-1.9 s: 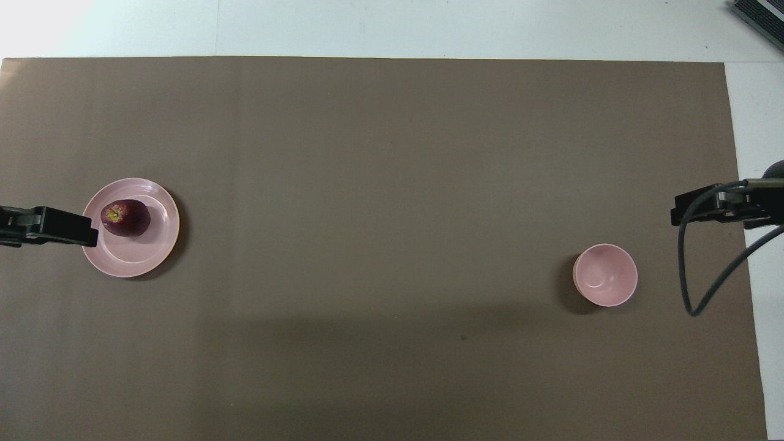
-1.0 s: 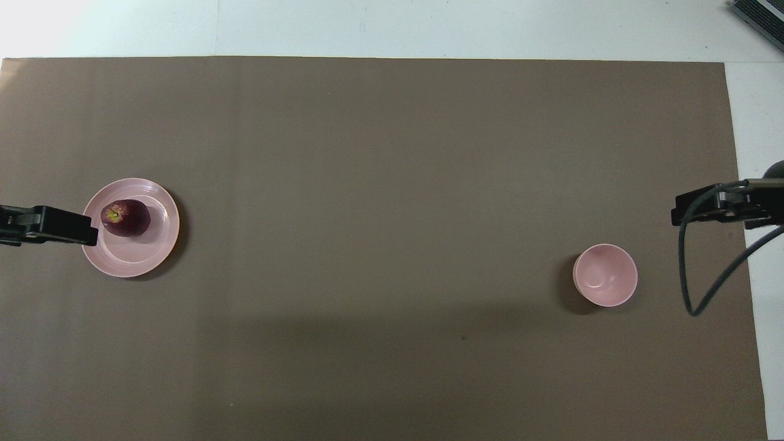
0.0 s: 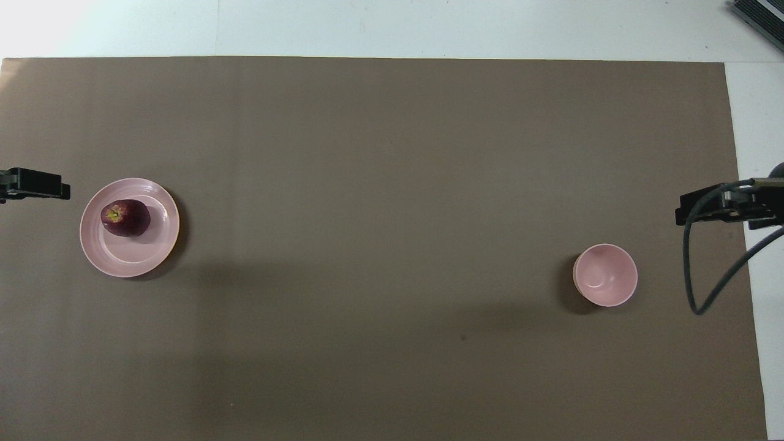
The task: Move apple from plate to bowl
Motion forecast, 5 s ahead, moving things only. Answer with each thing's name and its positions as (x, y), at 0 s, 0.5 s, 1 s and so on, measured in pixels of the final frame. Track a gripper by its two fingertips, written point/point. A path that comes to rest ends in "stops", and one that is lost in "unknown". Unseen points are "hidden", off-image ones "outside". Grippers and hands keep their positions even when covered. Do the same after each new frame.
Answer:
dark red apple: (125, 218) (125, 218) (125, 218) (125, 218) (122, 211) (115, 196) (116, 176) (157, 181) (206, 215) (268, 255) (297, 249)
robot's left gripper: (60, 191)/outside (113, 198)/(66, 202) (135, 212)/(91, 215) (139, 215)/(100, 217) (134, 213)/(103, 213) (124, 194)/(92, 195) (119, 168)/(93, 173) (160, 172)/(143, 179) (208, 210)/(192, 215) (280, 253)/(258, 253) (320, 241)/(294, 241)
robot's right gripper: (750, 222)/(681, 218) (750, 222)/(681, 218) (751, 223)/(682, 219) (751, 224)/(682, 220) (746, 227)/(677, 221) (696, 243)/(636, 232) (613, 254)/(569, 231) (535, 255)/(496, 218) (462, 258)/(438, 203) (382, 273)/(375, 210) (362, 311)/(348, 249)

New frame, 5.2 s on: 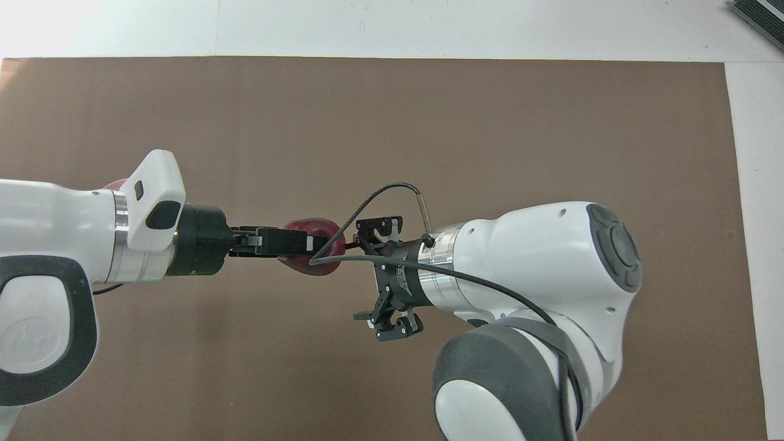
dark red apple: (311, 246) (318, 250) (335, 268) (333, 268) (338, 266) (364, 262) (432, 255) (510, 257) (598, 258) (642, 260) (626, 273)
robot's left gripper: (322, 243)/(297, 243) (329, 248)/(303, 249) (347, 266)/(319, 267) (346, 265)/(318, 268) (344, 261)/(315, 267) (285, 247)/(243, 258) (155, 236)/(94, 244) (65, 223)/outside (52, 185)/outside (54, 192)/outside (61, 193)/outside
robot's right gripper: (358, 313)/(347, 250) (356, 303)/(351, 239) (346, 299)/(347, 234) (334, 293)/(335, 244) (332, 291)/(333, 243) (367, 284)/(364, 237) (441, 276)/(427, 231) (528, 268)/(500, 232) (618, 259)/(577, 239) (690, 250)/(646, 246) (651, 268)/(613, 265)

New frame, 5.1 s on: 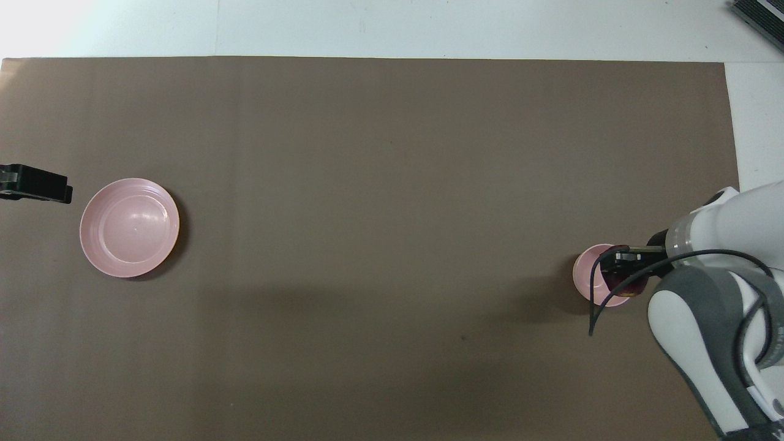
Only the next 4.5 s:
dark red apple: (624, 276) (603, 275) stops
robot's left gripper: (61, 193)/outside (56, 193)/outside (61, 194)/outside (59, 209)/outside (56, 214)/outside (54, 215)/outside stops
robot's right gripper: (641, 271)/(604, 268) (617, 275)/(584, 272) (623, 268)/(579, 264) (659, 245)/(608, 240) (721, 222)/(660, 215) (762, 227)/(693, 219) (754, 224)/(686, 217) stops

